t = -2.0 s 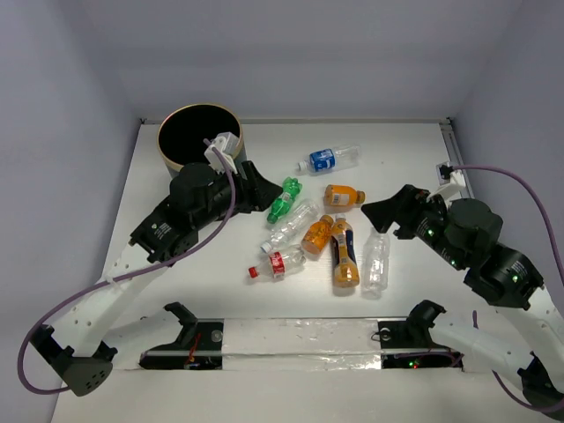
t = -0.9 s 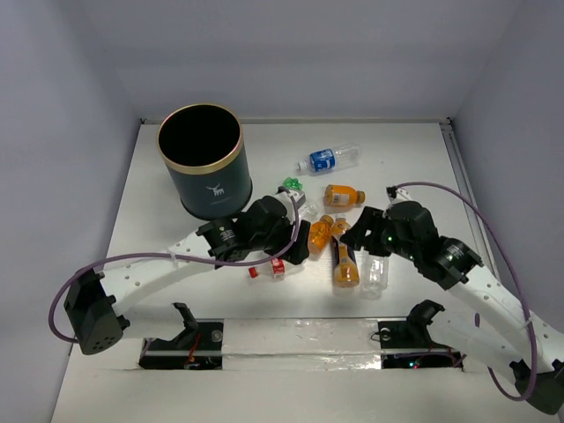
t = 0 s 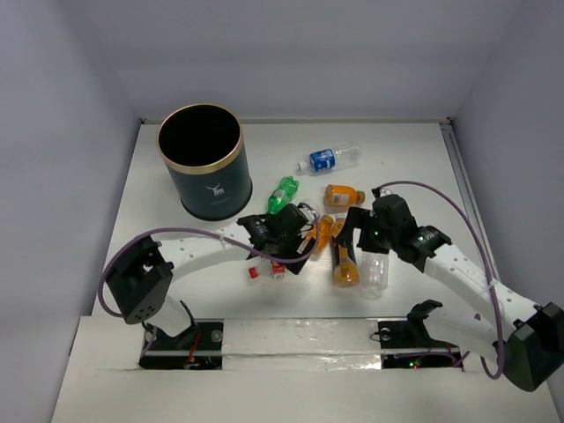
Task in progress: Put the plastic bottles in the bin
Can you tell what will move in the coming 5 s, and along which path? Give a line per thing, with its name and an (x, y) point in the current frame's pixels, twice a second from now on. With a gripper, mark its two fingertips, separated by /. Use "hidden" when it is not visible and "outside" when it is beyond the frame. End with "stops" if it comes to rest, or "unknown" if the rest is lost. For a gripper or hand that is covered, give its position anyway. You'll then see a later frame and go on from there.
clear bottle with red label: (279, 263) (279, 267) (281, 271) (288, 265) (287, 186) (205, 102) (203, 151) hidden hidden hidden hidden
tall orange bottle with navy label: (344, 252) (344, 252) (345, 252) (347, 248) (353, 229) (342, 198) (289, 125) (240, 99) (212, 121) (200, 157) (200, 161)
robot's left gripper: (278, 251)/(300, 267) (280, 254)/(300, 270) (285, 260)/(299, 271) (290, 257)/(304, 266) (281, 147)/(299, 150) (185, 89)/(203, 82) (177, 110)/(204, 99) (202, 163)/(209, 161) (213, 213)/(228, 209) (237, 215)/(251, 214) (299, 223)/(321, 230)
robot's right gripper: (336, 240)/(361, 244) (333, 242)/(358, 245) (333, 242)/(353, 244) (336, 239)/(352, 240) (344, 218)/(359, 219) (337, 190)/(350, 190) (289, 111)/(301, 112) (225, 75)/(237, 78) (203, 105)/(222, 109) (224, 115)/(237, 116) (363, 186)/(365, 187)

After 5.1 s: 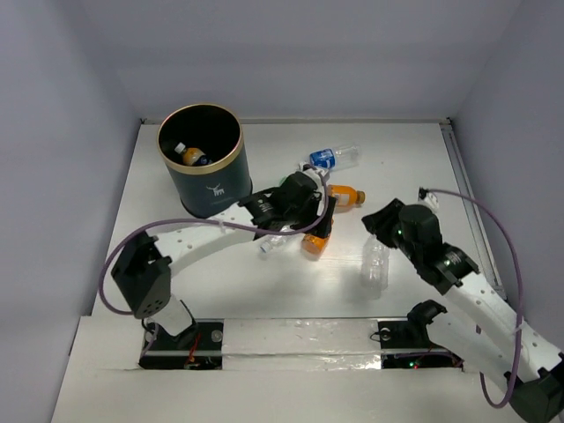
small orange bottle: (317, 235) (317, 235) (319, 234) (325, 234) (335, 226) (301, 183) (218, 112) hidden hidden hidden hidden
clear bottle with white cap: (375, 260) (373, 256) (365, 251) (364, 250) (377, 234) (380, 209) (352, 173) (279, 122) (225, 106) (196, 150) (204, 150)
robot's left gripper: (305, 220)/(329, 229) (305, 226)/(329, 235) (310, 224)/(332, 233) (316, 230)/(335, 239) (325, 234)/(337, 239) (337, 160)/(353, 165) (194, 110)/(210, 105) (172, 134)/(204, 123) (186, 179)/(207, 173) (211, 199)/(235, 195) (279, 219)/(289, 221)
robot's right gripper: (364, 216)/(374, 224) (366, 238)/(387, 257) (366, 243)/(390, 262) (361, 240)/(385, 254) (361, 244)/(378, 252) (379, 206)/(396, 215) (344, 182)/(361, 188) (269, 112)/(287, 115) (212, 102)/(227, 106) (200, 118)/(226, 120) (323, 132)/(323, 132)

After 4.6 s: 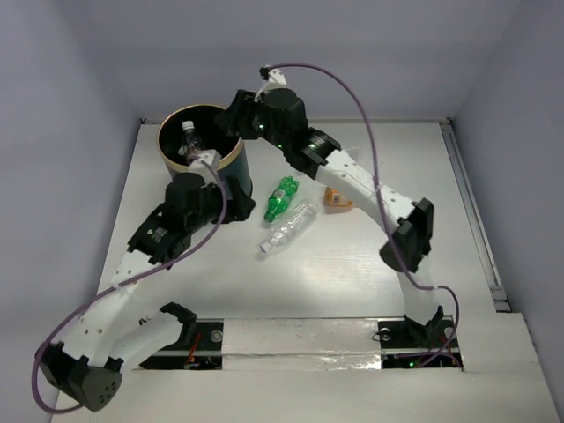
clear bottle with white cap: (194, 149) (206, 150) (211, 151) (211, 151) (211, 151) (211, 151) hidden hidden hidden (211, 151) (211, 151)
clear bottle with white cap: (291, 226) (291, 226) (290, 226) (292, 231) (296, 233) (284, 212) (262, 197) (261, 183) (241, 155) (217, 128) (187, 119)
small orange bottle: (344, 196) (344, 196) (344, 196) (344, 196) (344, 196) (344, 196) (344, 196) (345, 199) (343, 217) (339, 236) (338, 240)
robot's left gripper: (233, 203)/(253, 202) (280, 214)/(298, 219) (290, 208)/(312, 220) (298, 213)/(317, 224) (308, 220)/(322, 227) (290, 193)/(307, 198) (260, 169)/(277, 171) (260, 155)/(276, 157) (242, 137)/(258, 136) (203, 101)/(218, 96) (171, 93)/(186, 84)
robot's right gripper: (218, 115)/(235, 116) (342, 161)/(342, 161) (355, 196)/(374, 203) (355, 205)/(379, 212) (344, 183)/(370, 182) (339, 185)/(361, 173) (331, 201)/(349, 185) (327, 204)/(345, 188) (321, 225)/(341, 214) (323, 230)/(345, 221) (319, 238)/(340, 229)

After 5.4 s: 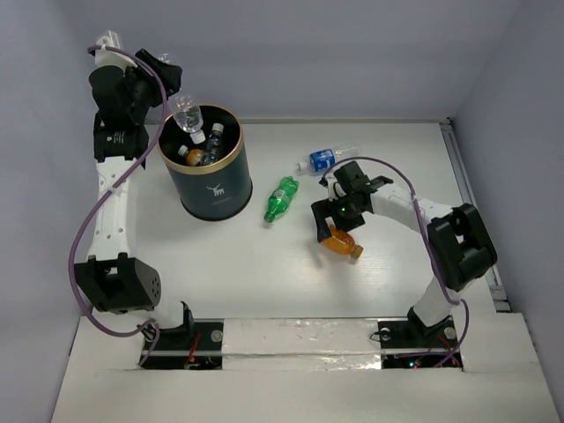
clear bottle with white cap: (182, 100) (192, 136) (191, 146) hidden (189, 155) (188, 156) stops
small orange bottle: (341, 243) (343, 247) (343, 248) (329, 214) (277, 128) (215, 107) (198, 157) stops
robot's left gripper: (162, 77)/(177, 68) (168, 110)/(191, 98) (216, 92)/(246, 92) (248, 141)/(269, 144) (228, 192)/(233, 192) (228, 224)/(239, 221) (239, 222)/(262, 218) (271, 191)/(297, 192) (278, 184)/(303, 189) (278, 190)/(300, 195) (285, 198)/(301, 200)
robot's right gripper: (318, 241)/(340, 233) (319, 245)/(341, 237) (323, 247)/(346, 238) (322, 237)/(340, 232) (276, 86)/(292, 84) (208, 94)/(222, 102) (226, 88)/(236, 91) (327, 149)/(330, 150) (350, 165)/(369, 175) (351, 155)/(370, 171) (349, 149)/(365, 170)

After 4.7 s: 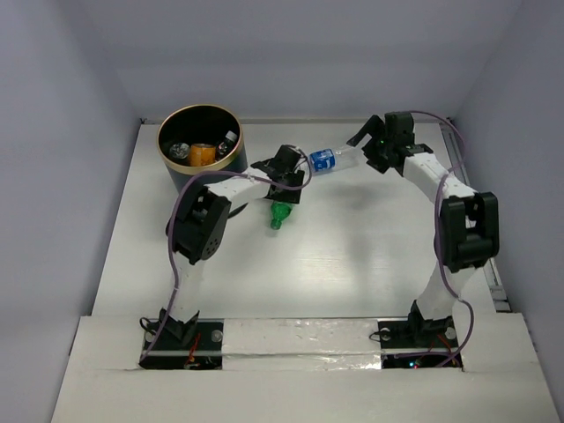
green bottle: (284, 204) (291, 203) (289, 196) (276, 178) (222, 137) (181, 118) (189, 128) (196, 134) (196, 129) hidden hidden
clear bottle with blue label: (330, 160) (330, 160) (328, 163) (325, 171) (322, 154) (294, 123) (247, 113) (223, 126) (209, 138) stops
robot's left gripper: (279, 198)/(295, 201) (293, 189)/(309, 192) (289, 184)/(306, 187) (275, 163)/(292, 166) (203, 102)/(223, 99) (161, 99)/(180, 91) (154, 120)/(188, 109) (153, 98)/(187, 82) (168, 101)/(200, 87) (171, 105)/(202, 92) (174, 121)/(202, 113)
robot's right gripper: (349, 143)/(367, 161) (350, 146)/(365, 168) (344, 146)/(357, 168) (341, 163)/(351, 177) (346, 153)/(359, 165) (303, 92)/(321, 101) (246, 76)/(265, 81) (220, 88)/(240, 86) (190, 128)/(219, 121) (220, 86)/(254, 83) (375, 142)/(390, 143)

